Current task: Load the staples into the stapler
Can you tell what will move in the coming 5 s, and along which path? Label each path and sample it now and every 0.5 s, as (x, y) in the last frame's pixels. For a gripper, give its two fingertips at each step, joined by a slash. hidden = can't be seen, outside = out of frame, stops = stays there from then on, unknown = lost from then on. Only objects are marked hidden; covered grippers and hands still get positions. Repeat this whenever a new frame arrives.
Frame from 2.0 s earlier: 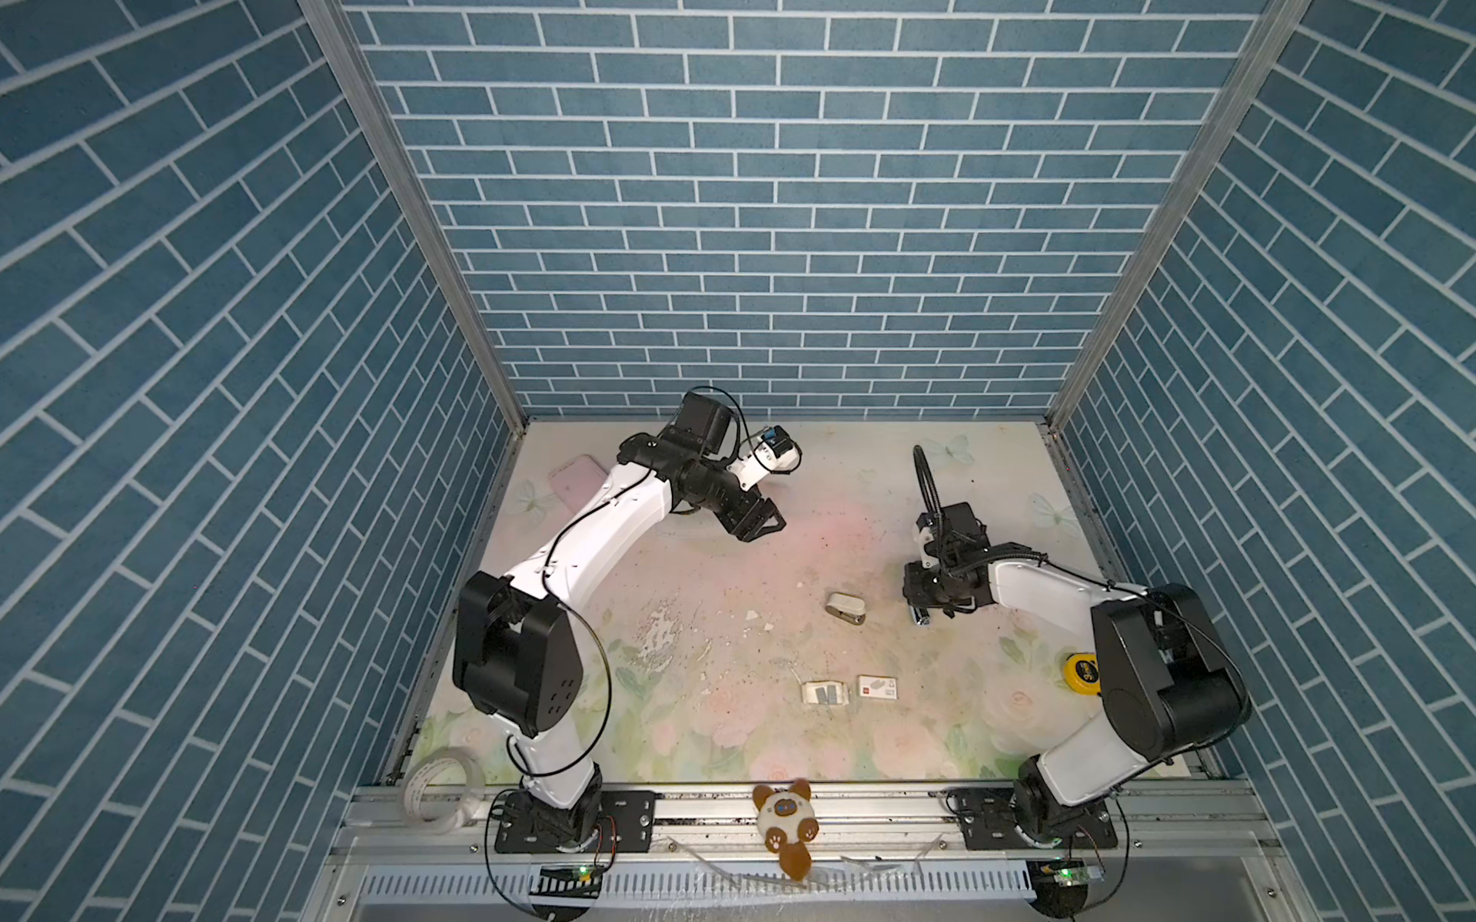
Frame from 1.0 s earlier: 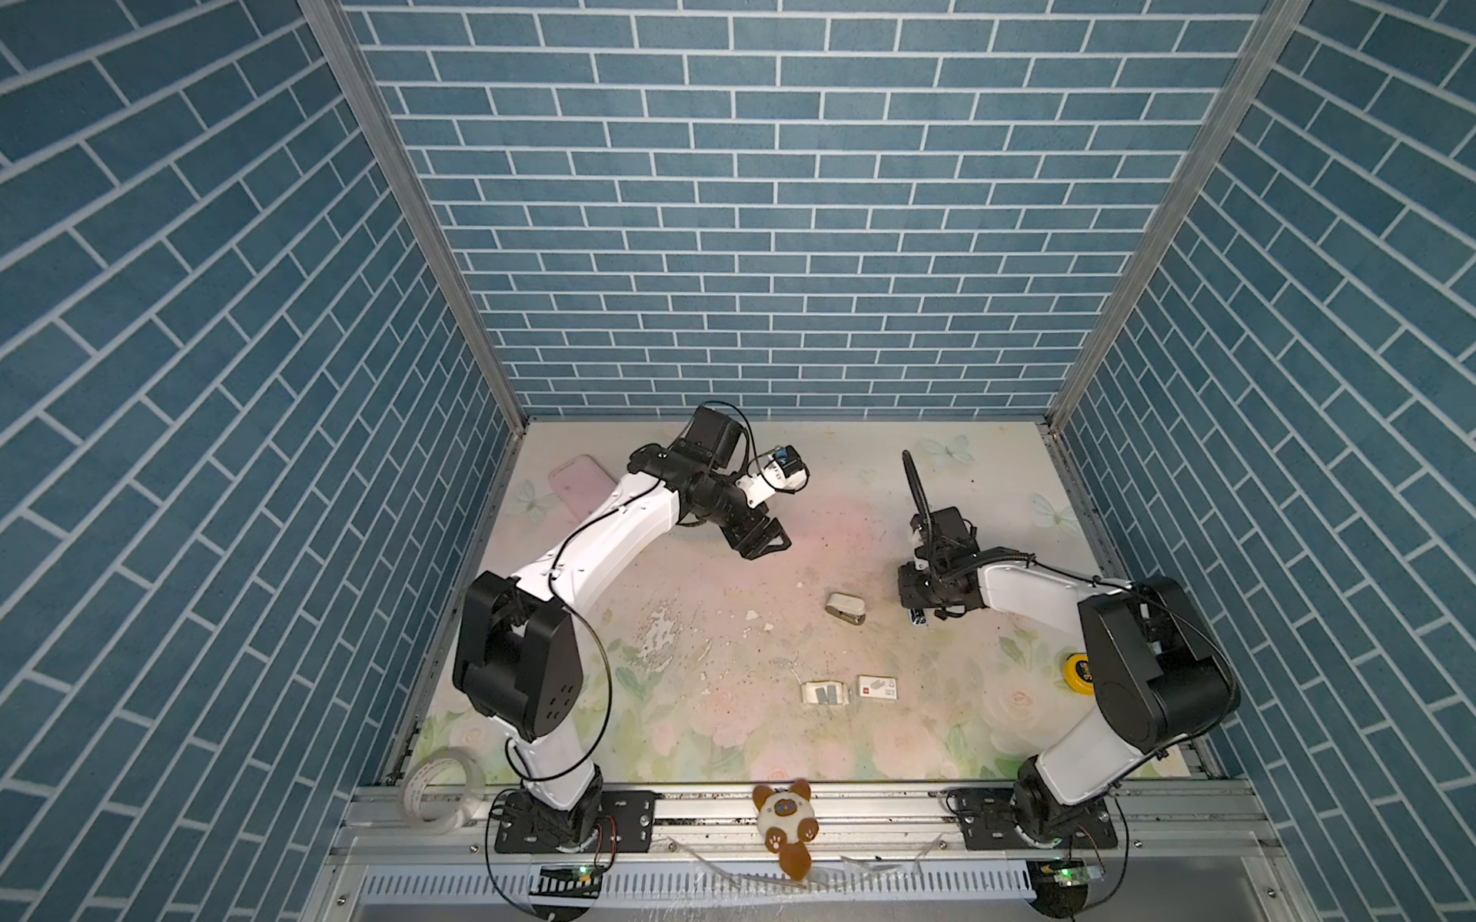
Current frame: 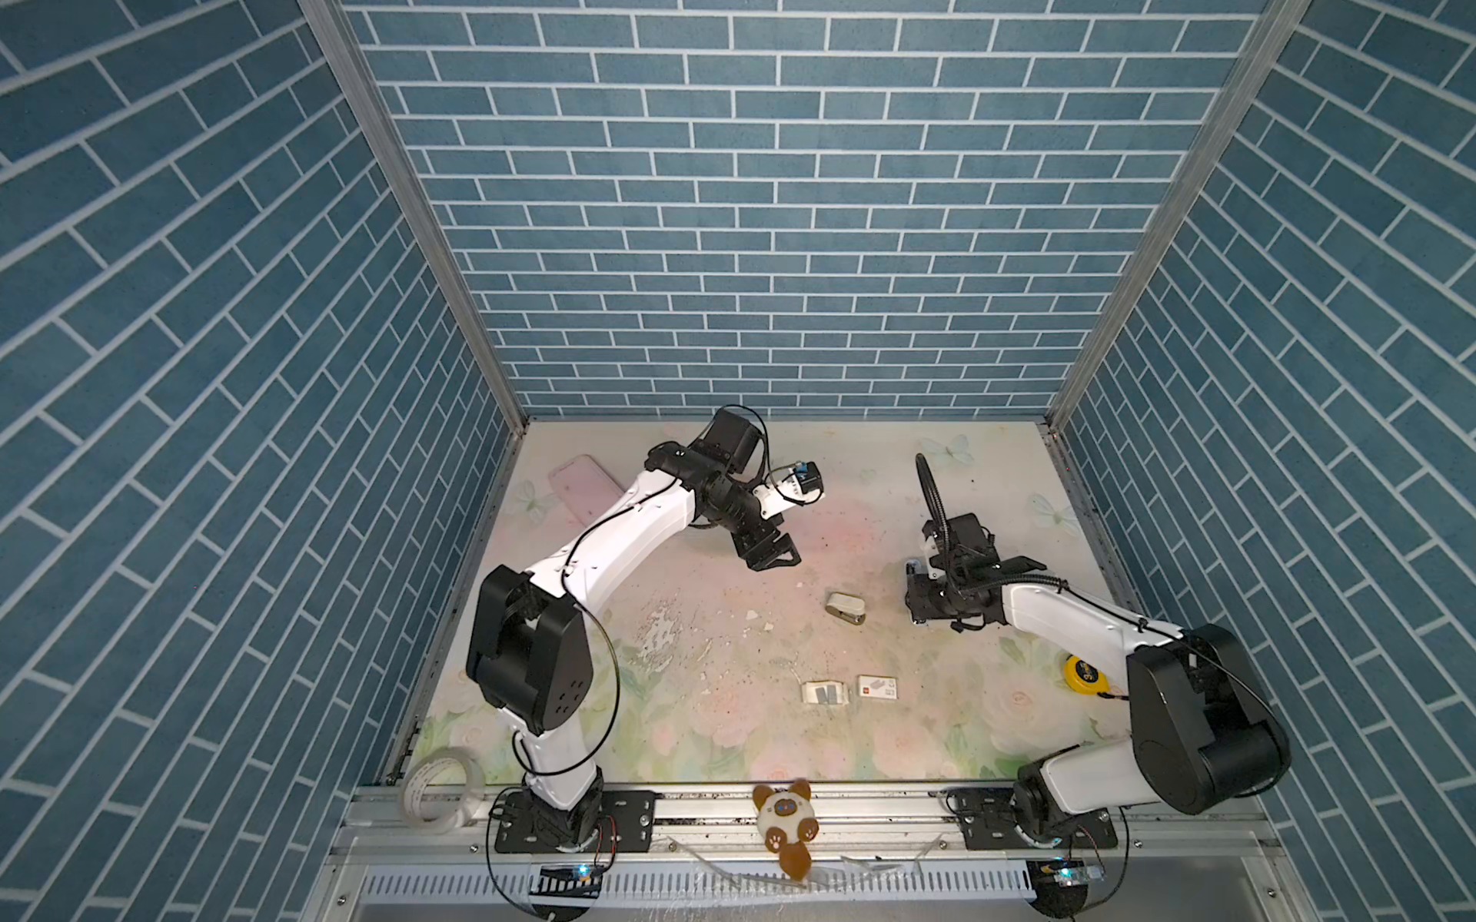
robot's left gripper: (782, 524)/(797, 562) (838, 557)/(840, 596) (860, 589)/(856, 623) (855, 610)/(851, 633) (861, 592)/(857, 621) (857, 596)/(853, 626) (857, 605)/(855, 619) (855, 604)/(853, 617) (851, 571)/(852, 585) stops
robot's right gripper: (907, 601)/(931, 600) (941, 582)/(962, 587) (968, 579)/(988, 588) (964, 582)/(983, 589) (963, 582)/(981, 590) (961, 580)/(979, 588) (962, 580)/(979, 587) (957, 582)/(973, 589) (905, 574)/(916, 579) (866, 577)/(874, 581) (858, 581)/(865, 584)

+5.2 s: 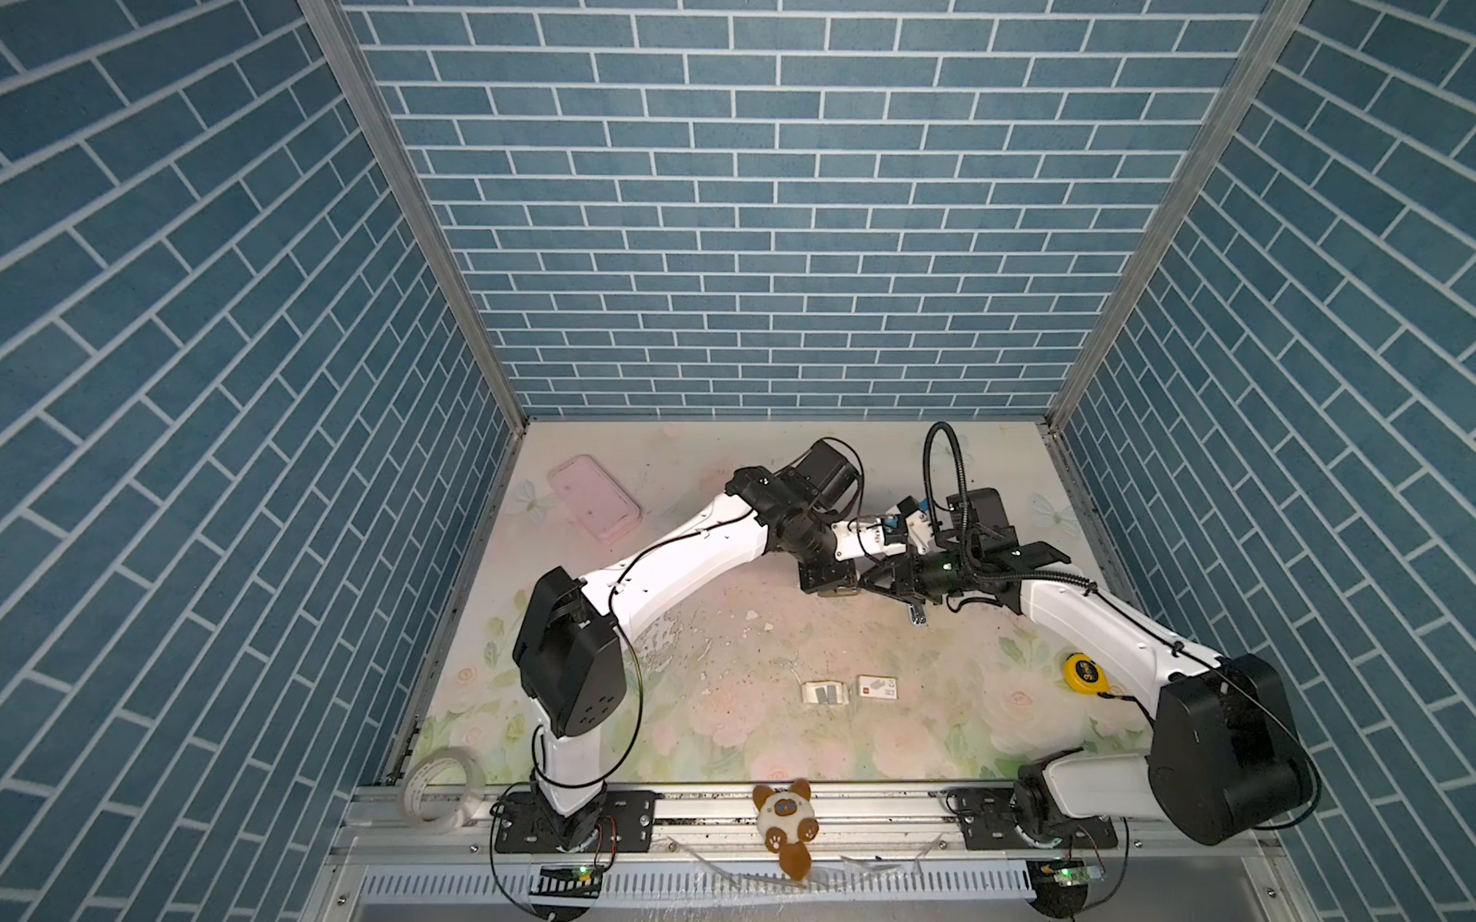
robot's left gripper: (850, 569)/(852, 583) (852, 556)/(856, 570) (858, 545)/(863, 558) (866, 533)/(871, 547) (845, 541)/(849, 552) (861, 544)/(863, 554) (871, 545)/(874, 553) (878, 545)/(880, 552) (876, 543)/(878, 551) (836, 512)/(849, 533) (744, 461)/(772, 485)

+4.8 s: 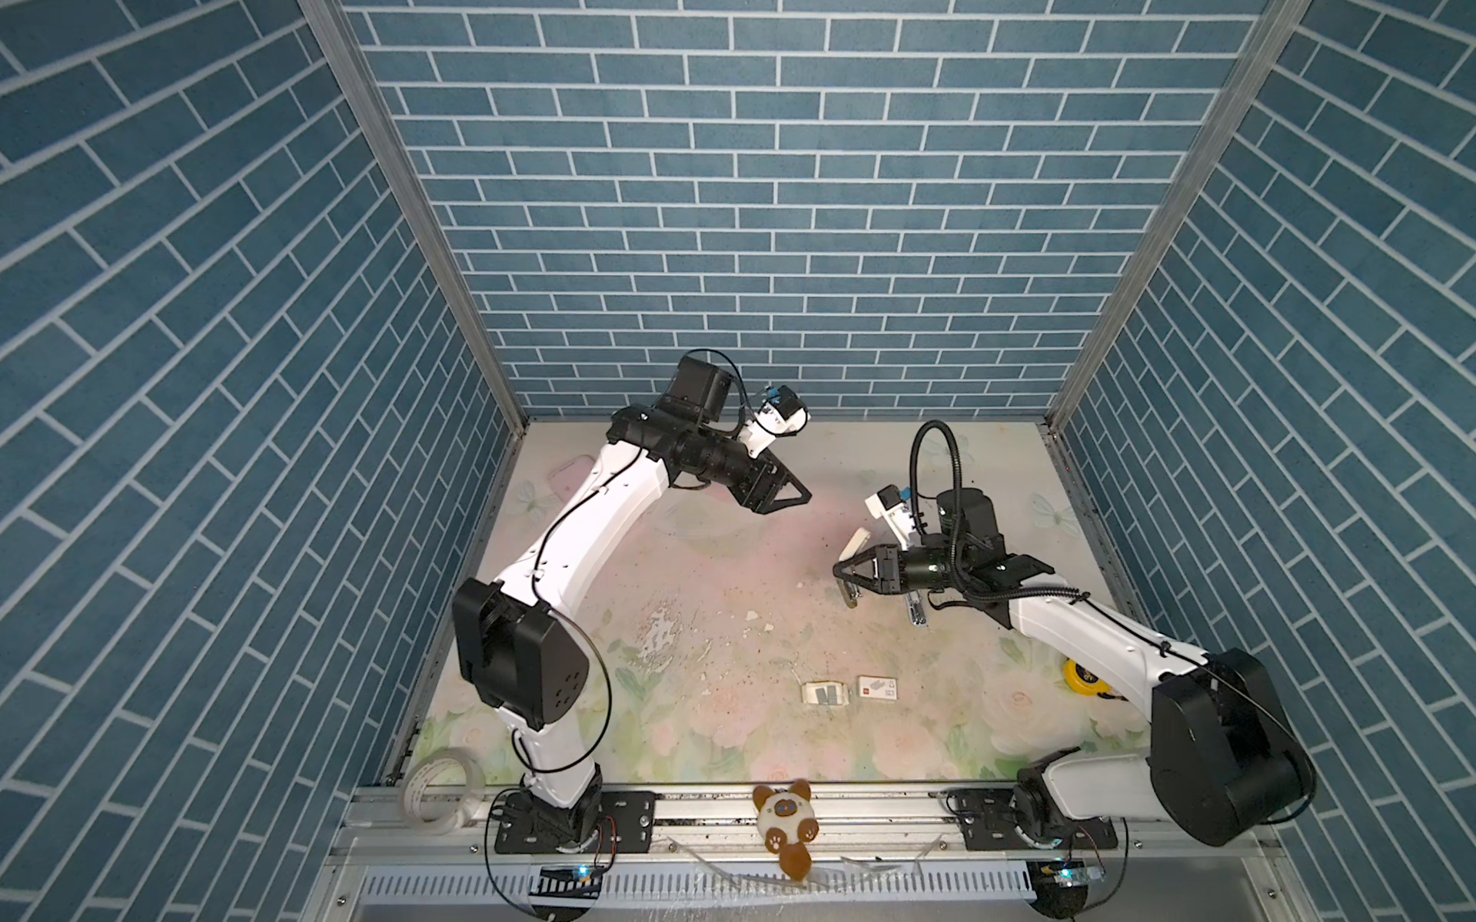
robot's left gripper: (787, 474)/(807, 496) (719, 457)/(753, 482) (712, 468)/(746, 495) (712, 477)/(749, 506) stops
robot's right gripper: (835, 570)/(841, 569) (834, 589)/(846, 588) (849, 596)/(862, 593) (847, 593)/(869, 588) (863, 584)/(883, 580) (841, 652)/(856, 648) (827, 685)/(838, 681) (818, 686)/(827, 683) stops

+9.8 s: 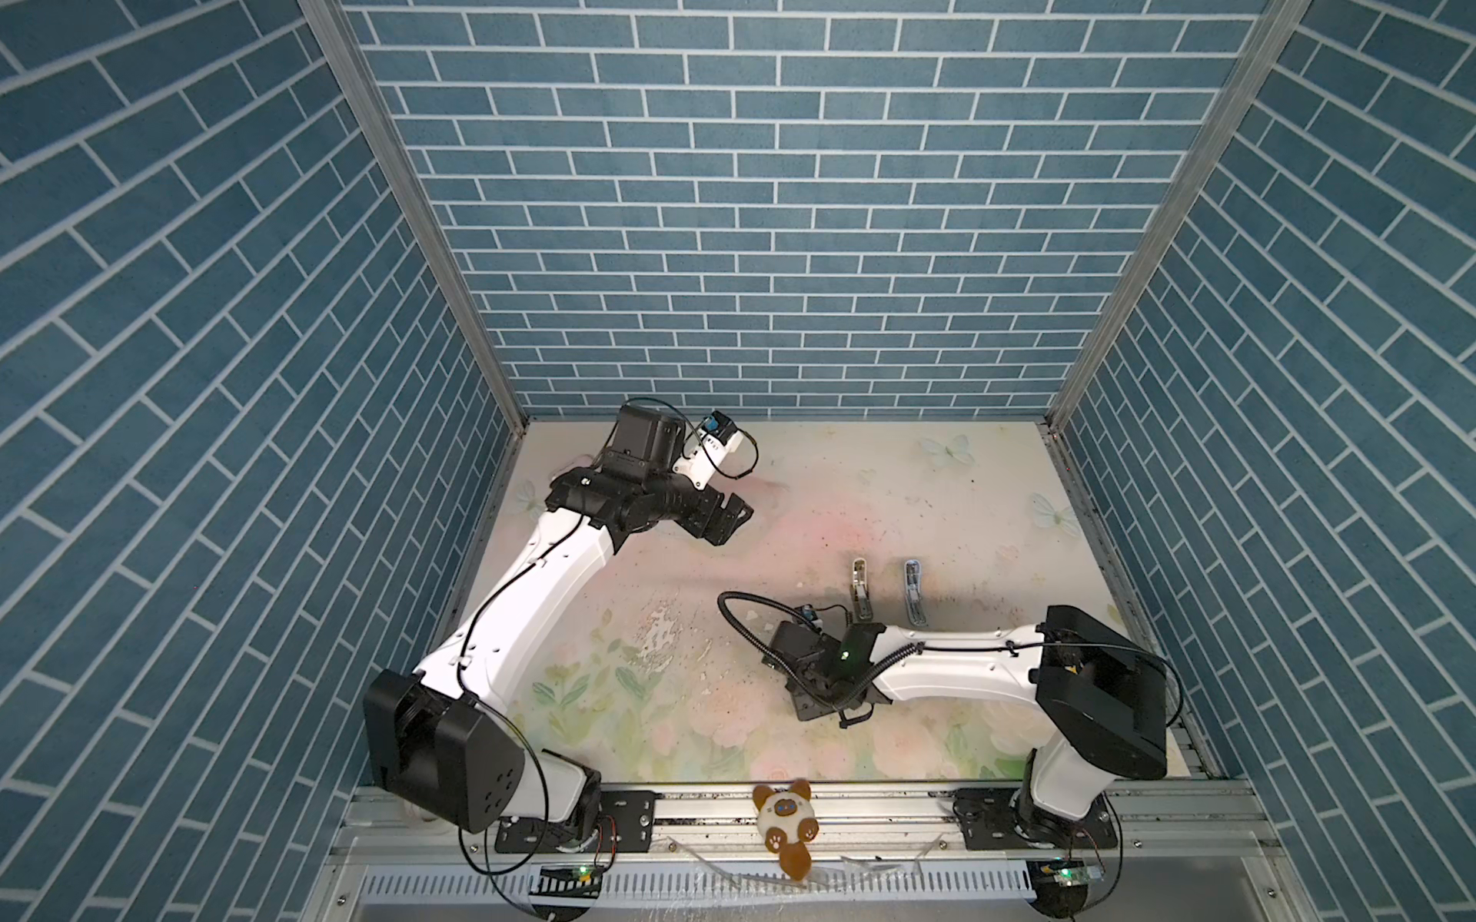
robot's right gripper: (810, 695)/(817, 693) (811, 688)/(817, 686) (817, 668)/(824, 666) (851, 604)/(857, 603) (896, 593)/(902, 593) (912, 585)/(918, 584) (916, 588)/(922, 588) (914, 595)/(919, 595) stops

